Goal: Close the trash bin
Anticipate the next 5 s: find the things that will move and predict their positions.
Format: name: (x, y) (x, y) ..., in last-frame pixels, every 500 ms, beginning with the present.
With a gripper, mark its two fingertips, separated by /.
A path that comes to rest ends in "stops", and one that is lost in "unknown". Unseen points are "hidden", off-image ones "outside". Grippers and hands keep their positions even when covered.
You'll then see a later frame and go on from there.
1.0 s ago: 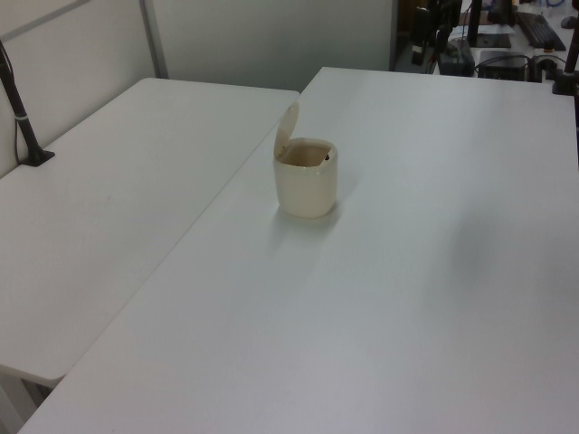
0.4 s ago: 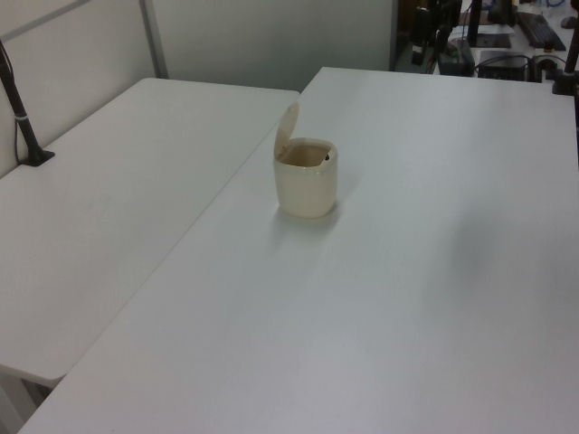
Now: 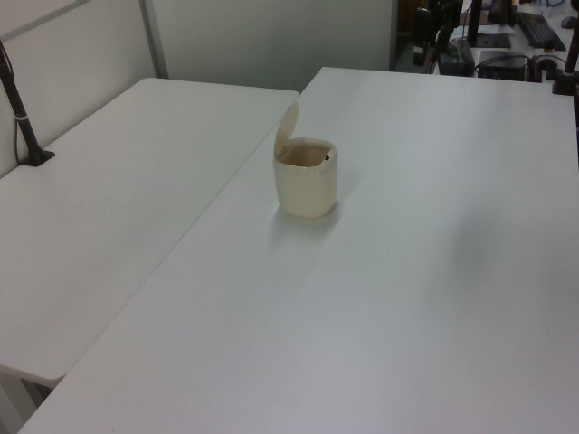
gripper: (439, 53)/(418, 65) (437, 56)/(419, 69) (390, 51)/(371, 60) (340, 61)/(328, 62) (305, 59)/(305, 59) (290, 82)/(289, 82) (287, 96)/(287, 96) (282, 101)/(282, 100) (283, 107)/(283, 107) (300, 123)/(300, 123) (313, 141)/(313, 141)

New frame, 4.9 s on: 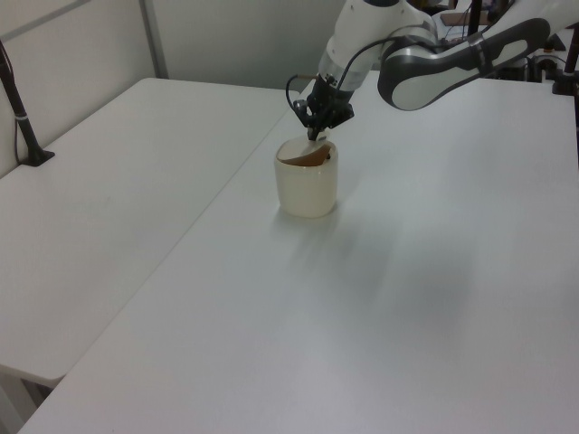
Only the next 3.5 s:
gripper: (312, 138)/(311, 138) (318, 151)/(318, 151) (319, 152)/(319, 152) (329, 120)/(329, 120) (388, 80)/(386, 81) (437, 56)/(411, 67) (438, 50)/(418, 65) (435, 49)/(416, 64)

